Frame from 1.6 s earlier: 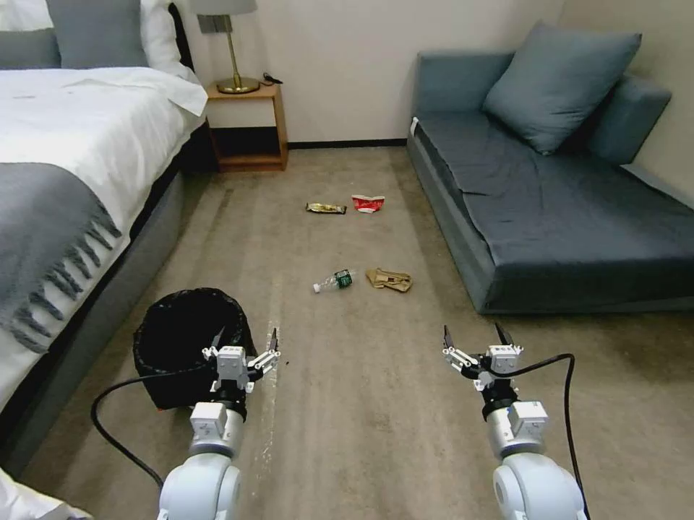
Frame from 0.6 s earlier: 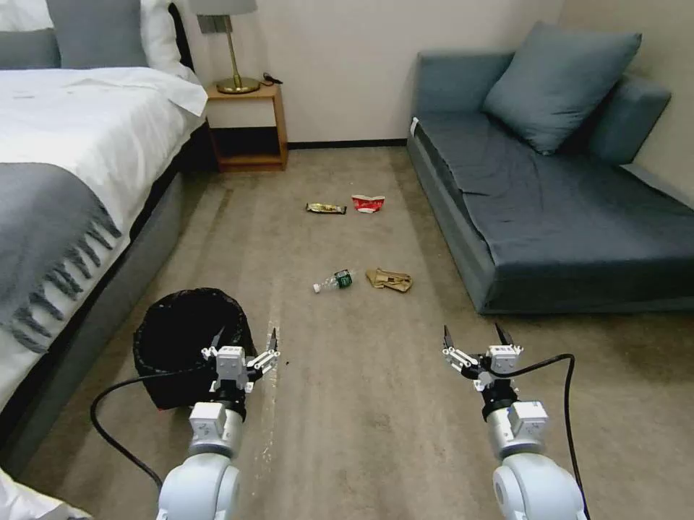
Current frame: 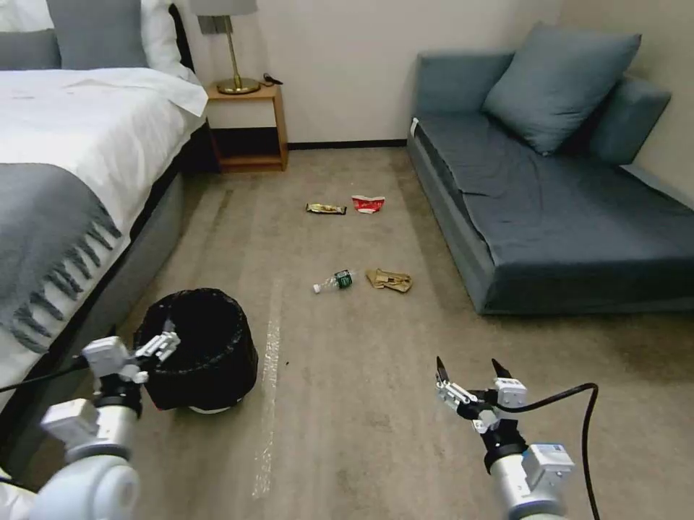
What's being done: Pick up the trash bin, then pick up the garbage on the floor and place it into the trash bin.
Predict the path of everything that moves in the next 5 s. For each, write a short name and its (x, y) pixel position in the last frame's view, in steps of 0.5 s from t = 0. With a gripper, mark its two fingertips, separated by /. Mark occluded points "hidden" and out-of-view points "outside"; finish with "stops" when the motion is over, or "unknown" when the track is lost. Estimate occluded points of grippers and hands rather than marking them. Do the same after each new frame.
black-lined trash bin: (195, 350) (195, 350) (195, 350) (195, 350) (195, 350) (198, 351) (186, 351) (173, 350) (161, 350) (164, 356) (166, 357)
clear plastic bottle with green label: (335, 282) (335, 282) (335, 282) (335, 282) (335, 282) (338, 283) (337, 282) (336, 282) (335, 282) (334, 285) (335, 296)
crumpled brown paper bag: (389, 281) (389, 281) (389, 281) (389, 281) (389, 281) (393, 282) (391, 281) (390, 281) (389, 281) (389, 284) (391, 295)
robot's left gripper: (115, 329)/(170, 314) (92, 313)/(144, 293) (92, 333)/(138, 306) (118, 358)/(158, 332) (133, 366)/(170, 341) (150, 370)/(171, 354) (154, 366)/(157, 365) (124, 348)/(126, 346) (100, 348)/(102, 347) (106, 353)/(108, 352) (107, 356)/(109, 355)
robot's right gripper: (494, 362)/(440, 359) (489, 362)/(437, 360) (498, 362)/(446, 360) (503, 365)/(449, 362) (504, 366)/(449, 363) (499, 363)/(444, 361) (493, 361)/(439, 360) (484, 367)/(430, 366) (467, 363)/(415, 365) stops

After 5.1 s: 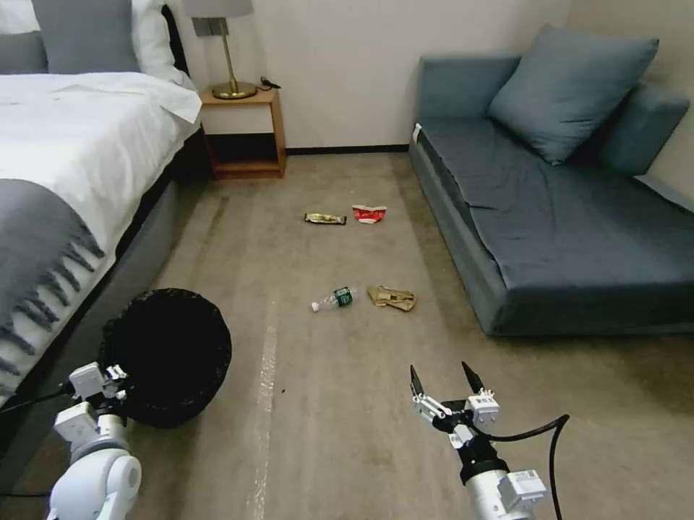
clear plastic bottle with green label: (335, 299) (334, 316) (333, 334) (332, 361) (331, 387) (330, 409) stops
crumpled brown paper bag: (391, 298) (394, 315) (396, 331) (398, 357) (402, 384) (404, 404) stops
gold snack wrapper: (325, 219) (324, 228) (323, 237) (322, 251) (321, 265) (319, 276) stops
robot's left gripper: (107, 356)/(110, 355) (108, 354)/(111, 353) (110, 354)/(112, 353) (107, 356)/(109, 355) (103, 356)/(105, 355) (97, 352)/(99, 351) (121, 338)/(123, 338) (120, 344)/(121, 343) (117, 350)/(119, 349) (118, 353)/(120, 353) (117, 357)/(119, 357)
robot's right gripper: (464, 365)/(413, 369) (461, 367)/(411, 370) (457, 370)/(407, 374) (455, 375)/(406, 379) (457, 382)/(408, 386) (440, 376)/(395, 391) (442, 341)/(408, 363) (390, 305)/(377, 336) (338, 333)/(335, 367) (329, 378)/(328, 415) (332, 382)/(332, 420)

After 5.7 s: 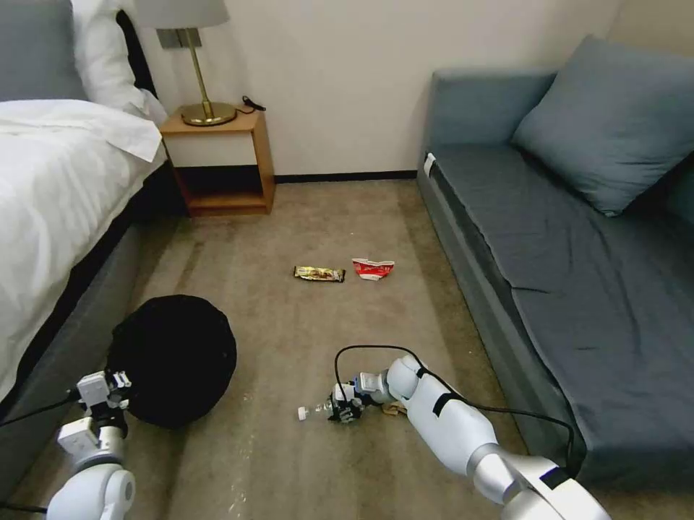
black-lined trash bin: (172, 361) (172, 363) (175, 359) (184, 347) (195, 350) (199, 353) (198, 355) (189, 356) (186, 359) (186, 363) (186, 366)
clear plastic bottle with green label: (330, 409) (329, 394) (265, 323) (210, 310) (197, 335) (196, 350) (198, 355) (191, 362) (189, 364) (187, 366) (185, 369)
robot's left gripper: (117, 358)/(118, 358) (116, 360)/(117, 360) (116, 356)/(117, 356) (131, 343)/(133, 343) (141, 347)/(142, 347) (151, 353)/(152, 352) (148, 353)/(149, 353) (136, 355)/(137, 355) (133, 357)/(134, 356) stops
robot's right gripper: (331, 399)/(331, 418) (329, 389)/(329, 399) (267, 313)/(262, 323) (209, 302)/(200, 311) (204, 339)/(196, 349) (213, 333)/(198, 352) (217, 325)/(186, 364) (247, 317)/(217, 355) (335, 333)/(311, 366) (390, 369)/(371, 400) (408, 377)/(390, 408)

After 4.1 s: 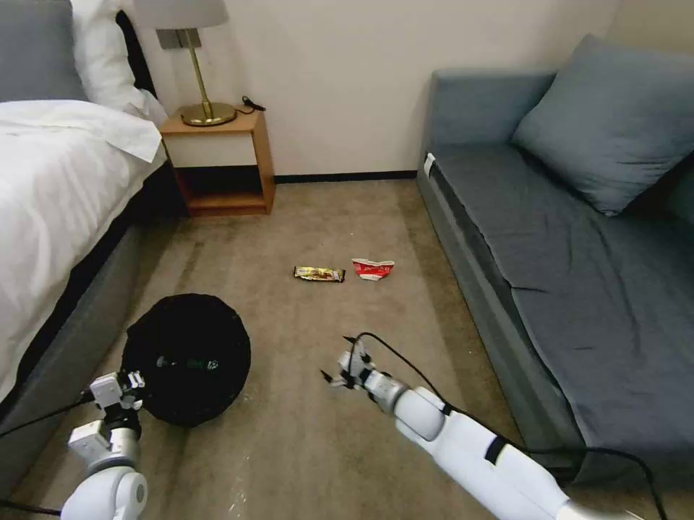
black-lined trash bin: (186, 360) (186, 363) (186, 367) (186, 369) (188, 369) (190, 369) (195, 366) (206, 367) (214, 370) stops
crumpled brown paper bag: hidden hidden (403, 400) (386, 390) (341, 372) (297, 353) (234, 345) (222, 350) (214, 362) (202, 373) (216, 379)
robot's left gripper: (133, 358)/(134, 357) (134, 358)/(135, 357) (132, 361)/(133, 361) (131, 365)/(132, 364) (129, 366)/(130, 366) (135, 367)/(137, 366) (140, 359)/(142, 358) (155, 356)/(156, 356) (164, 361)/(165, 361) stops
robot's right gripper: (351, 343)/(329, 375) (396, 370)/(378, 401) (407, 380)/(391, 408) (397, 385)/(391, 397) (384, 387)/(384, 387) (315, 353)/(315, 353) (213, 342)/(213, 342) (229, 349)/(229, 349) (217, 347)/(207, 362) (214, 339)/(187, 379) (215, 332)/(188, 378)

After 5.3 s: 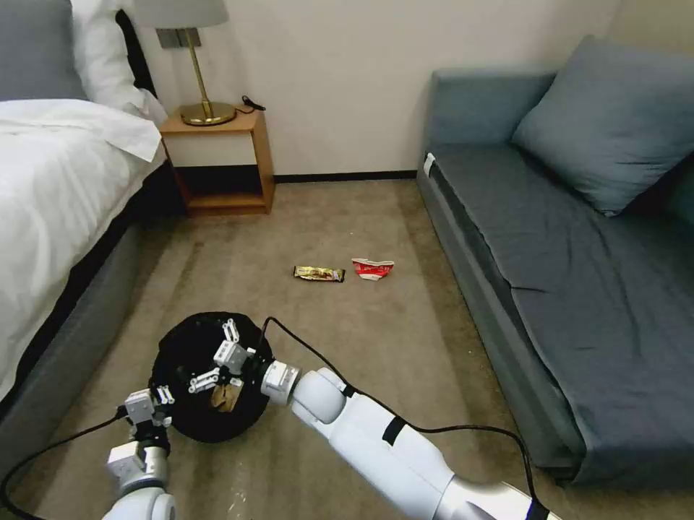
black-lined trash bin: (213, 376) (195, 366) (186, 361) (182, 358) (180, 363) (179, 366) (180, 366) (180, 367) (181, 367) (182, 363) (182, 361)
clear plastic bottle with green label: (207, 377) (190, 370) (181, 366) (178, 364) (174, 368) (172, 371) (173, 372) (174, 373) (175, 372) stops
crumpled brown paper bag: (227, 381) (215, 371) (208, 365) (205, 363) (201, 366) (200, 369) (200, 370) (201, 370) (201, 370) (202, 367) (203, 364)
gold snack wrapper: (320, 274) (320, 274) (320, 274) (320, 274) (319, 275) (318, 281) (317, 290) (317, 300) (315, 315) (314, 334) (313, 354)
robot's left gripper: (160, 369)/(162, 369) (135, 362)/(137, 362) (127, 362)/(129, 362) (124, 361)/(125, 361) (123, 366)/(125, 366) (123, 369)/(124, 369) (121, 369)/(123, 368) (123, 367)/(125, 367) stops
robot's right gripper: (200, 321)/(170, 369) (299, 282)/(260, 300) (354, 302)/(318, 311) (358, 308)/(322, 316) (362, 310)/(326, 319) (358, 310)/(322, 319) (356, 313)/(320, 322) stops

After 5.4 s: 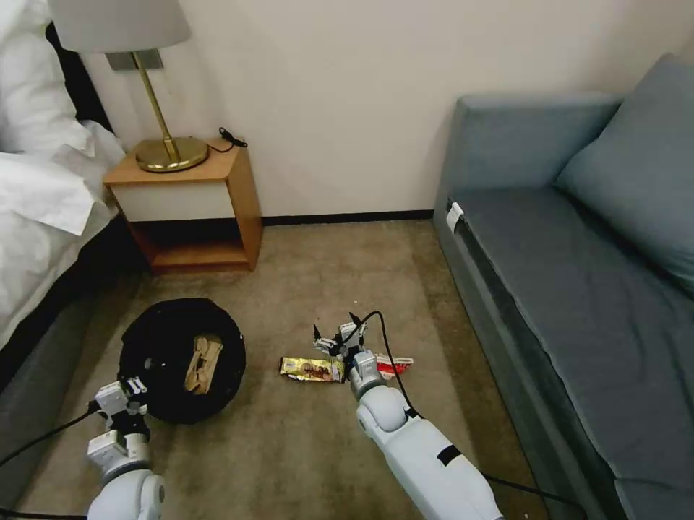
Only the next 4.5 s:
black-lined trash bin: (182, 361) (180, 363) (177, 365) (177, 366) (180, 367) (183, 368) (184, 369) (184, 372) stops
crumpled brown paper bag: (203, 364) (200, 366) (197, 368) (196, 370) (199, 371) (201, 372) (203, 373) stops
gold snack wrapper: (313, 369) (313, 373) (313, 376) (313, 378) (313, 378) (313, 378) (313, 378) (311, 379) (311, 382) (311, 387)
robot's left gripper: (127, 363)/(129, 362) (127, 363)/(128, 362) (120, 365)/(121, 364) (127, 362)/(128, 361) (128, 362)/(130, 361) (129, 366)/(131, 366) (129, 368)/(131, 368) (129, 370)/(131, 370) (130, 375)/(132, 375) (129, 377)/(130, 377)
robot's right gripper: (350, 314)/(315, 325) (346, 312)/(312, 326) (335, 300)/(308, 320) (318, 327)/(299, 353) (323, 359)/(306, 387) (330, 363)/(313, 392) (335, 369)/(319, 398) (334, 373)/(320, 398) (330, 381)/(325, 391) (328, 388)/(328, 388)

